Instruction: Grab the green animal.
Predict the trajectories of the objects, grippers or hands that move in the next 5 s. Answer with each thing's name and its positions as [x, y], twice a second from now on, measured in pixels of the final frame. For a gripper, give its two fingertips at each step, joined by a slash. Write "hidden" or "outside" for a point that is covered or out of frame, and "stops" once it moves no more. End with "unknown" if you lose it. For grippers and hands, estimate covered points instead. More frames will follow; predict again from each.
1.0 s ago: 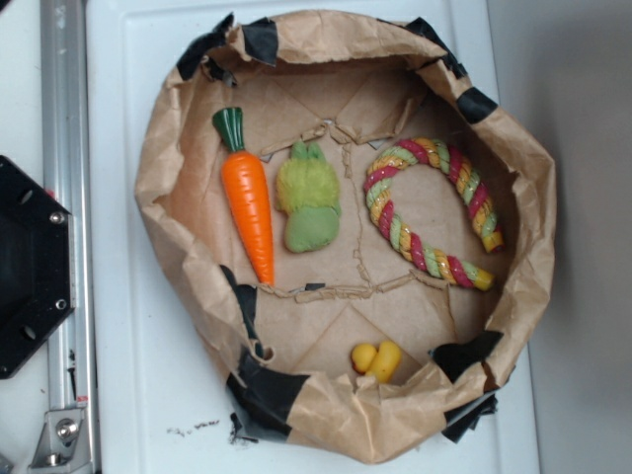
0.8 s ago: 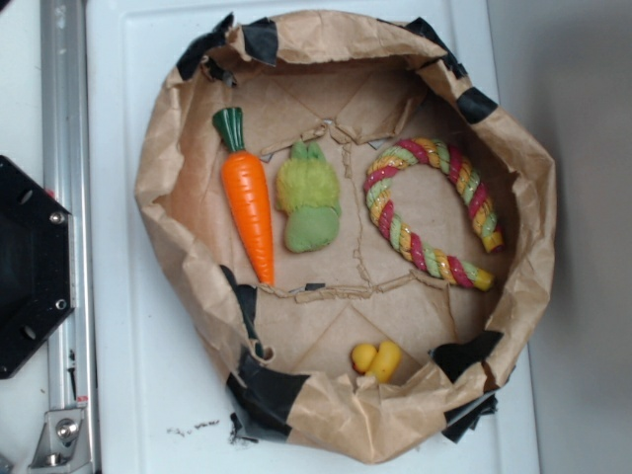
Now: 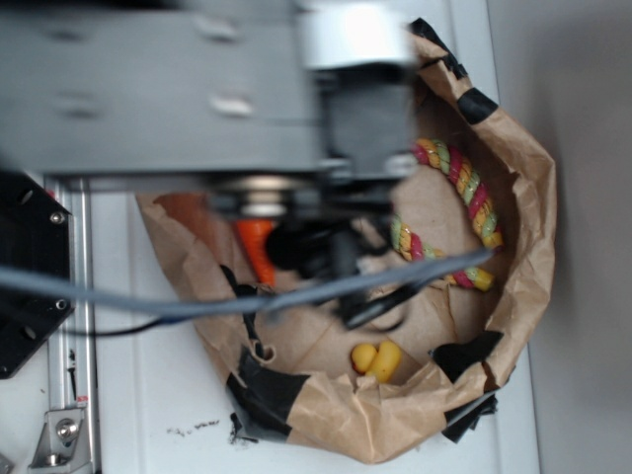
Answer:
green plush animal: hidden [308, 198] [308, 198] [303, 215] [298, 233] hidden hidden [296, 233] [301, 240] [304, 242] [314, 196]
black robot gripper: [272, 173]/[341, 217] [321, 165]/[386, 209] [355, 158]/[410, 193] [327, 173]/[384, 220] [298, 188]/[358, 248] [310, 214]/[375, 267] [351, 247]/[420, 281] [286, 197]/[359, 262] [281, 222]/[354, 288] [290, 222]/[355, 266] [301, 178]/[360, 207]

